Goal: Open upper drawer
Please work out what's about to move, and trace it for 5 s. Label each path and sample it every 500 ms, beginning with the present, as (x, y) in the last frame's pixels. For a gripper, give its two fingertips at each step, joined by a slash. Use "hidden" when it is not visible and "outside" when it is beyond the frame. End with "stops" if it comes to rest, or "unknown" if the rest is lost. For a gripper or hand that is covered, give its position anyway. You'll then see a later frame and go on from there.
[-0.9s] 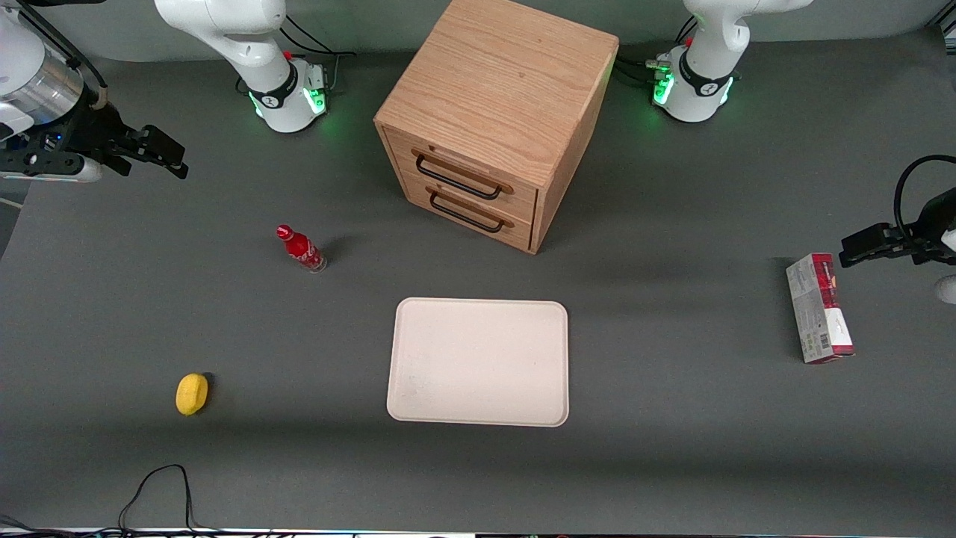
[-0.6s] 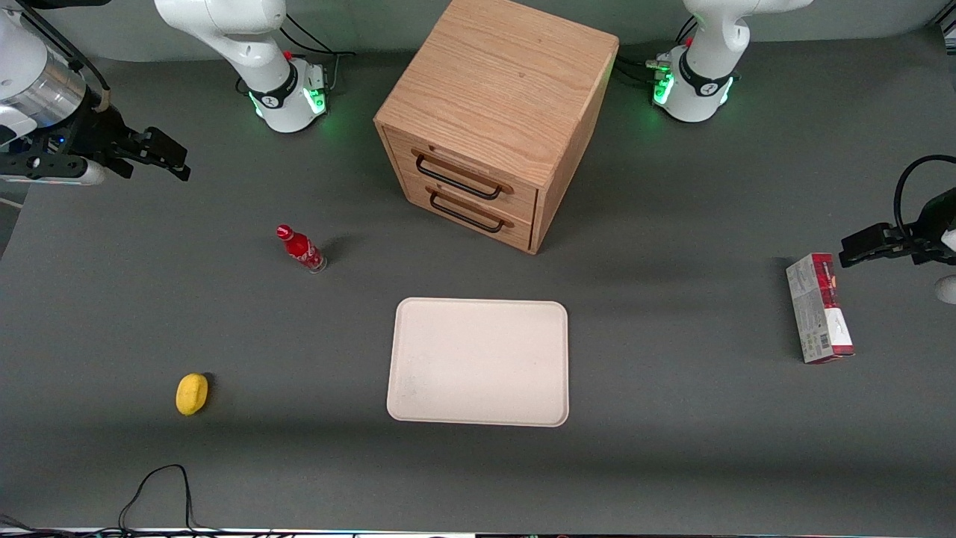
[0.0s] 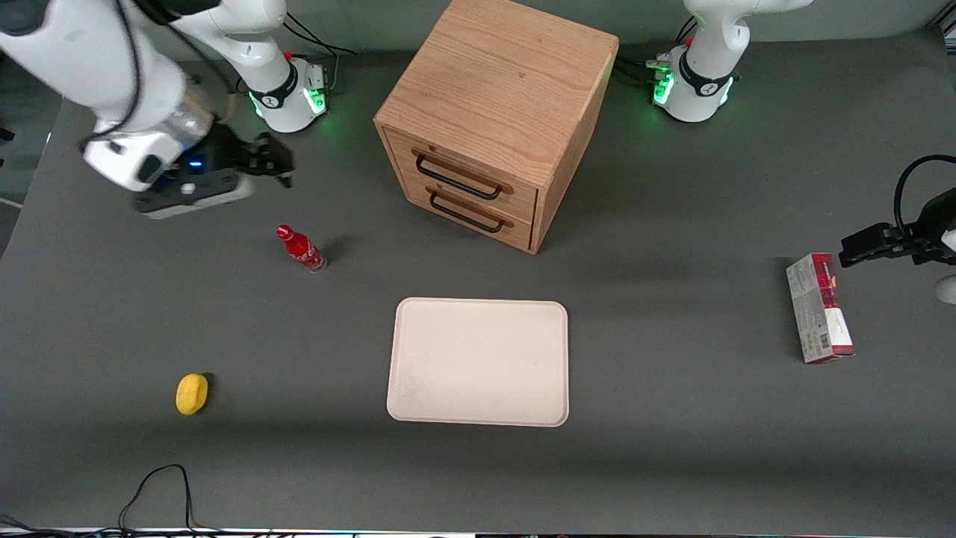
wooden upper drawer with black handle: (487, 124) (487, 124) (487, 124) (487, 124) (487, 124) (482, 132) (466, 162) (448, 195) (435, 221) stops
gripper: (230, 197)/(286, 183) (375, 166)/(419, 130) (412, 186)/(436, 139) (432, 209)/(453, 163) (440, 219)/(459, 176) (440, 228)/(459, 186) (419, 268)/(439, 225) (387, 312)/(408, 269) (361, 340)/(388, 297) (337, 358)/(370, 312) (205, 314)/(256, 280)

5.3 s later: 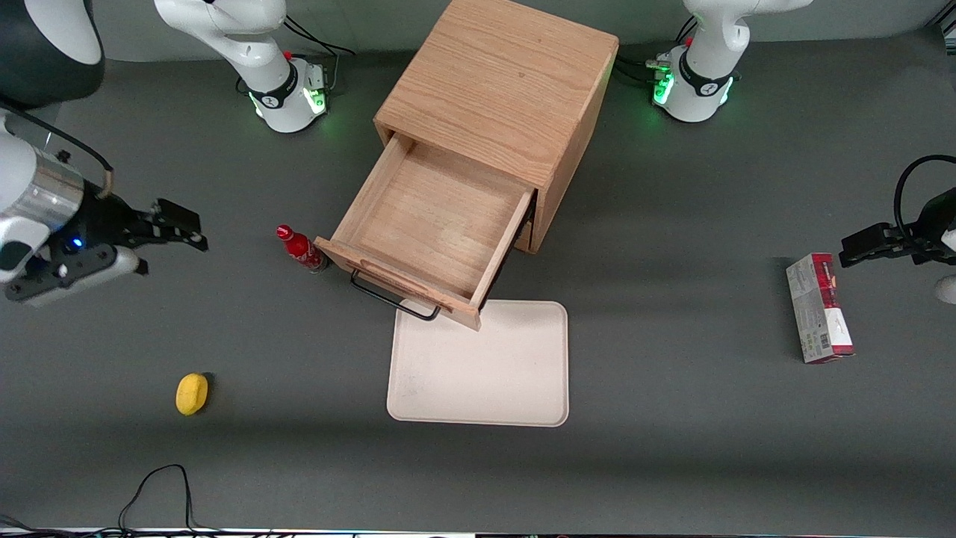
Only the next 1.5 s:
gripper: (151, 269)/(206, 247) (126, 177)/(181, 167) (126, 175)/(180, 172) (122, 188)/(176, 185)

